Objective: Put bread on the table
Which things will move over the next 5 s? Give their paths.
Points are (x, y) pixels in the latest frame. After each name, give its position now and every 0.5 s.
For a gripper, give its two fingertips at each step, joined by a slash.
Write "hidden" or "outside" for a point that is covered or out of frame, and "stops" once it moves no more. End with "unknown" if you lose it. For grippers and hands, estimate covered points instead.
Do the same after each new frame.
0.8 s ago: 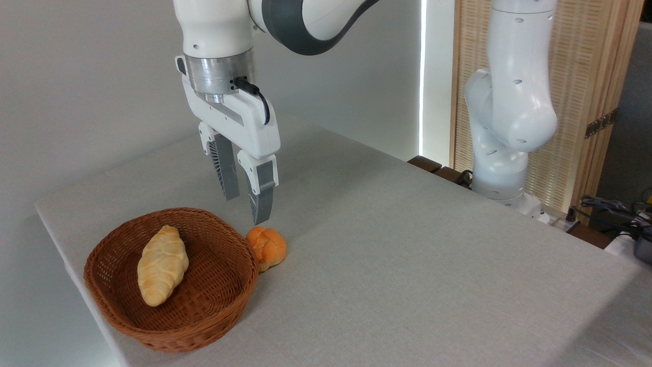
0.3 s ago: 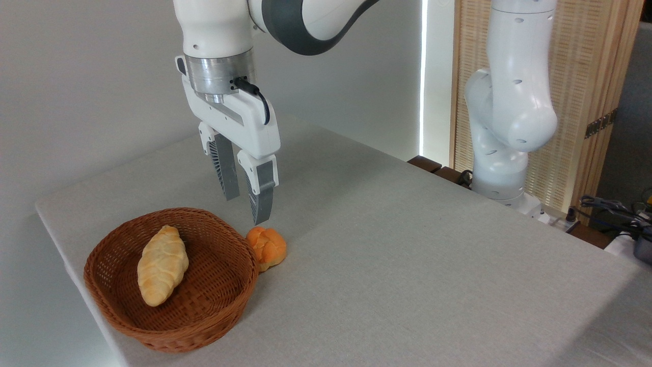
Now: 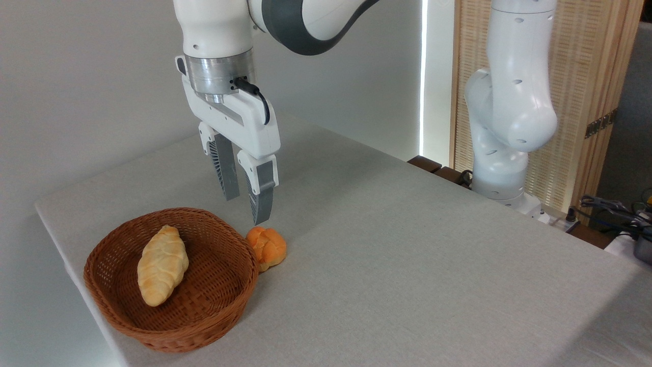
long pale bread roll: (162, 265) (162, 265) (162, 265) (162, 265) (161, 266) (160, 266) (159, 267) (154, 266) (194, 240) (246, 208) (264, 210)
robot gripper: (232, 199)/(261, 223) (231, 199)/(259, 223) (195, 218)/(229, 239) (159, 238)/(200, 256) (142, 253)/(185, 269) (140, 260)/(182, 276) (140, 259)/(180, 275) (143, 256)/(170, 269) (186, 229)/(208, 240) (239, 195)/(257, 206) (250, 195)/(275, 209)

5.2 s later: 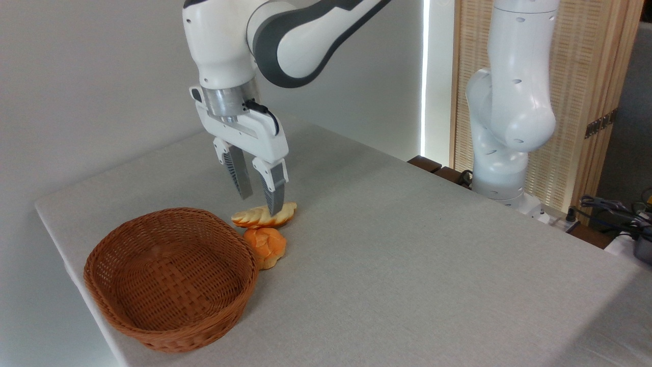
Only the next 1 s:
robot gripper: (247, 198)/(276, 214) (225, 179)/(260, 201) (253, 182)/(290, 207)

